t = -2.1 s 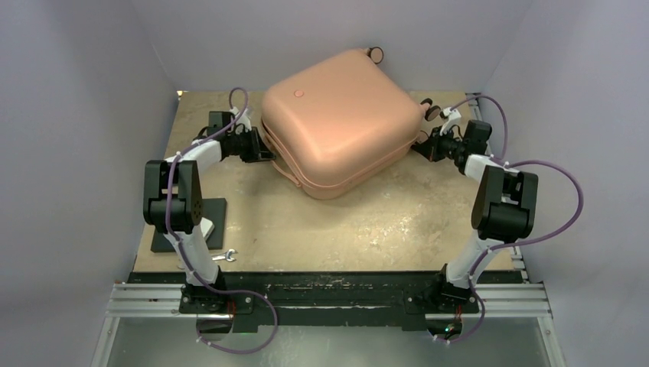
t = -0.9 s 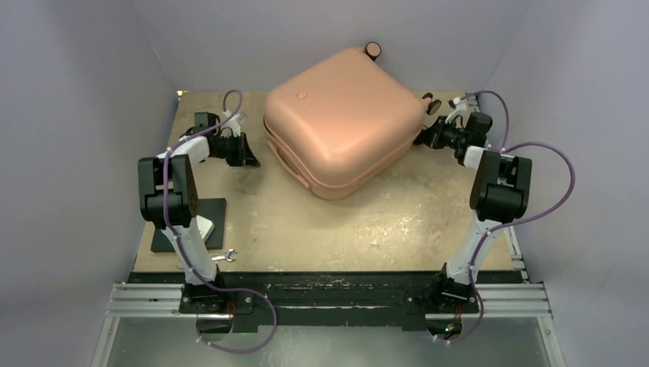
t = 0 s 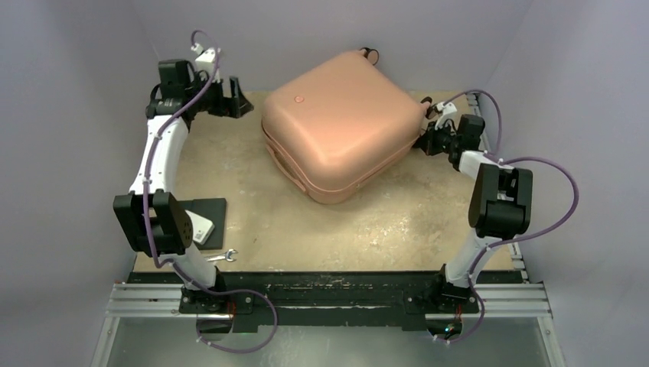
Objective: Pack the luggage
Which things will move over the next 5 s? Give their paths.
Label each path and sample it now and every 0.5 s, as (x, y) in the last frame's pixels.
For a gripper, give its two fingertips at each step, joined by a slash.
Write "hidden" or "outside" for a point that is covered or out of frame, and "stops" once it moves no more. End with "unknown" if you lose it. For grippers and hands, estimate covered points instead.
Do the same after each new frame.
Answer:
pink hard-shell suitcase: (343, 126) (314, 127) (303, 126) stops
robot's left gripper: (232, 102)/(254, 107) (322, 93)/(342, 112) (355, 95)/(377, 114) (372, 109)/(372, 111) (379, 122)/(379, 122) stops
robot's right gripper: (413, 141)/(413, 141) (374, 165)/(374, 165) (372, 169)/(372, 169) (374, 168)/(374, 168) (374, 166)/(374, 166) (380, 160)/(380, 160) (380, 157)/(382, 156) (377, 162)/(382, 156) (374, 166)/(378, 156) (366, 163)/(369, 154) (367, 160)/(369, 157)

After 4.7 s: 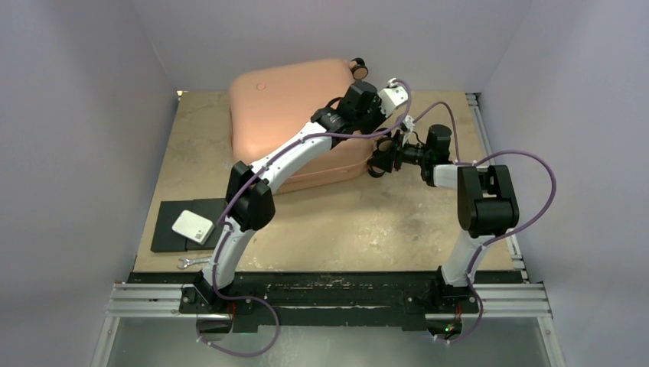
robot's right gripper: (366, 160)/(369, 154) (367, 161)/(368, 157) (364, 164)/(365, 162) (364, 163)/(364, 162) (364, 164)/(365, 163) (380, 160)/(380, 160) (372, 169)/(374, 162) (365, 182)/(365, 179) (372, 170)/(368, 176) (390, 164)/(385, 180) (394, 129)/(405, 127)

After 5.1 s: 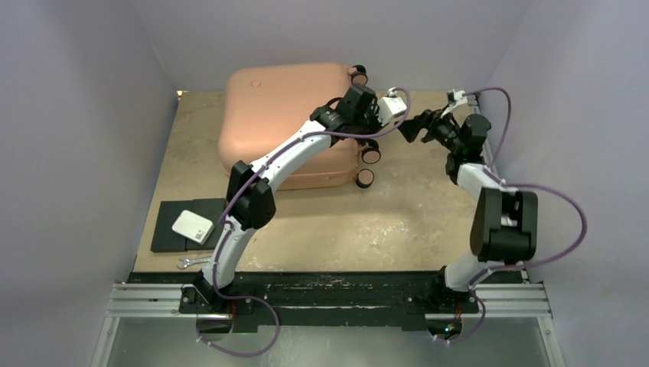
robot's right gripper: (396, 122)/(414, 117) (407, 155)/(429, 140) (375, 165)/(388, 146) (355, 185)/(363, 170) (346, 183)/(355, 170) (346, 184)/(351, 178) (345, 184)/(351, 177) (347, 175)/(349, 173) (350, 171)/(350, 171) (352, 167)/(352, 167) (355, 161)/(355, 161)

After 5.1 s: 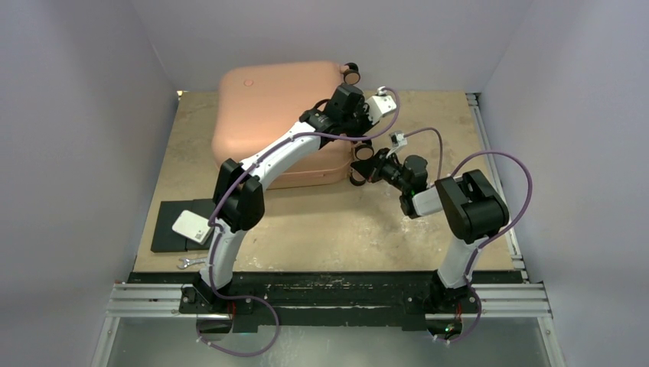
robot's left gripper: (365, 134)/(365, 135) (363, 130)/(364, 131) (360, 129)/(360, 129) (356, 127)/(356, 127) (264, 114)/(281, 125) (195, 135)/(217, 135) (192, 142)/(212, 141) (198, 138)/(216, 135) (216, 138)/(221, 137) stops
robot's right gripper: (355, 161)/(355, 161) (354, 153)/(354, 153) (354, 140)/(354, 140) (350, 135)/(350, 135) (356, 127)/(356, 127) (361, 127)/(361, 127) (354, 143)/(354, 143) (352, 144)/(352, 144) (352, 144)/(352, 144) (356, 141)/(356, 141) (361, 126)/(361, 126)

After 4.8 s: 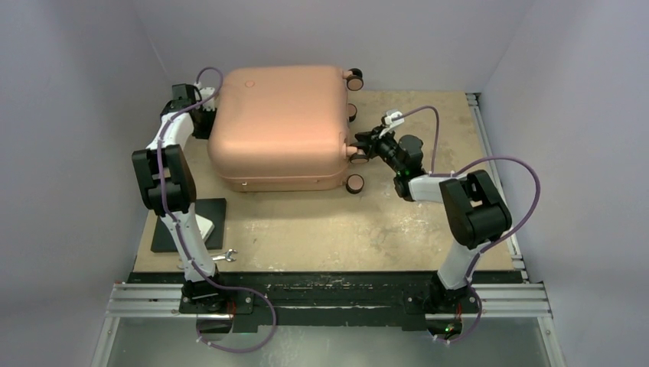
pink hard-shell suitcase: (282, 129) (282, 128) (282, 127) (283, 127) (285, 128) (284, 128) (280, 128) (264, 129) (258, 130) stops
robot's left gripper: (216, 139)/(219, 139) (216, 140)/(219, 140) (215, 138)/(218, 138) (205, 130)/(219, 133) (188, 112)/(216, 116) (184, 81)/(216, 86) (213, 83)/(243, 93) (240, 85)/(267, 101) (262, 106)/(285, 124) (267, 107)/(289, 125) (271, 107)/(293, 125)
robot's right gripper: (358, 133)/(358, 133) (372, 115)/(372, 115) (350, 124)/(351, 123) (331, 141)/(333, 138) (317, 167)/(317, 162) (365, 110)/(368, 107) (348, 125)/(349, 124) (316, 157)/(316, 156) (323, 179)/(326, 170) (314, 182)/(319, 170) (308, 171)/(313, 162)

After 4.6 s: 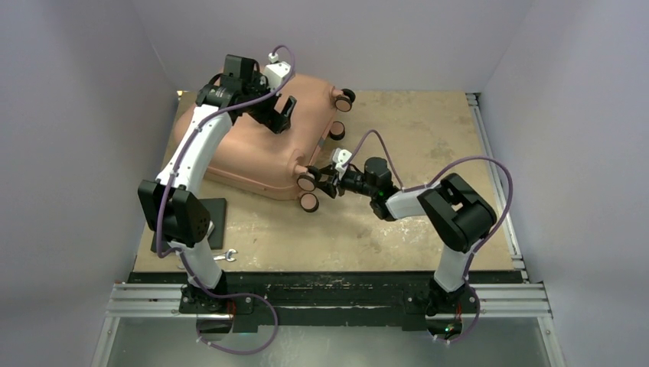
robot's left gripper: (268, 107)/(290, 125) (273, 106)/(294, 125) (308, 124)/(324, 149) (320, 165)/(324, 178) (322, 172)/(324, 178) (321, 171)/(323, 176) (310, 174)/(311, 180) (294, 189)/(295, 198) (270, 121)/(289, 153) (161, 146)/(199, 151) (143, 183)/(175, 179)
robot's right gripper: (312, 183)/(318, 171) (309, 169)/(311, 165) (314, 165)/(314, 165) (325, 145)/(325, 145) (333, 122)/(333, 122) (335, 116)/(335, 116) (342, 118)/(342, 118) (387, 127)/(387, 127) (374, 87)/(388, 84) (345, 87)/(367, 77) (325, 95)/(345, 82)

